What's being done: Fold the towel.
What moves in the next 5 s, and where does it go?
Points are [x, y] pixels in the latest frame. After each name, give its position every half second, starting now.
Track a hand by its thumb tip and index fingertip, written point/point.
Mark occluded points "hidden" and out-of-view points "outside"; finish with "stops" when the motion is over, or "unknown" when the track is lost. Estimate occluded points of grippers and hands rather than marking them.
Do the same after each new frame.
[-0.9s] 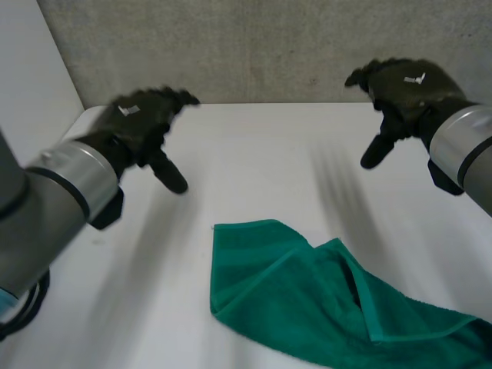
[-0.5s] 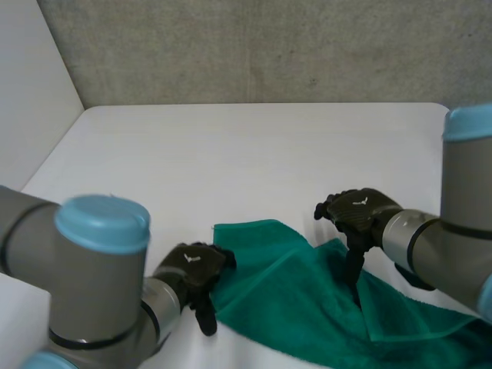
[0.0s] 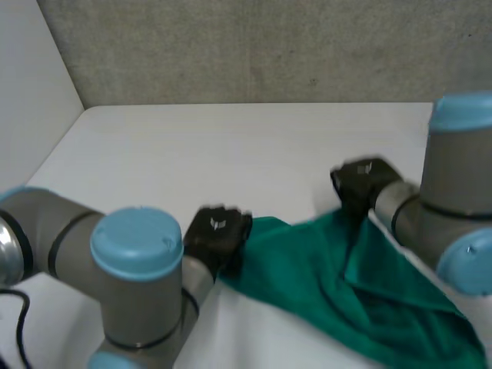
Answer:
green towel: [354, 284] [325, 248] [307, 227] [307, 227] [307, 227] [307, 227] [307, 223] [305, 221] [302, 222] stops
left hand: [234, 272]/[248, 233] [216, 257]/[231, 212] [204, 238]/[219, 193] [198, 222]/[212, 184] [193, 220]/[206, 185] [192, 227]/[205, 192] [191, 229]/[204, 194] [191, 228]/[207, 191] [191, 224]/[213, 183] [190, 221]/[218, 176] [191, 213]/[216, 183]
right hand: [354, 224]/[339, 196] [395, 230]/[376, 191] [379, 248]/[358, 191] [298, 289]/[284, 218] [301, 263]/[298, 213] [310, 268]/[305, 207] [303, 268]/[301, 221] [309, 268]/[308, 235] [342, 272]/[333, 241] [374, 277]/[357, 246] [376, 278]/[359, 247]

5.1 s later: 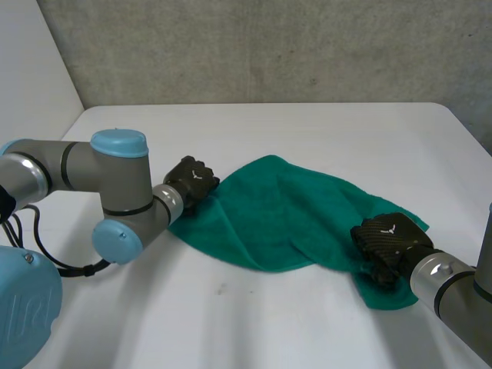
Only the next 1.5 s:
green towel: [300, 223] [298, 219] [287, 219] [263, 87]
left hand: [191, 211]/[216, 184] [161, 203]/[184, 178] [137, 182]/[152, 157] [92, 89]/[97, 63]
right hand: [376, 278]/[359, 247] [394, 255]/[377, 228] [405, 214]/[388, 184] [418, 101]/[403, 68]

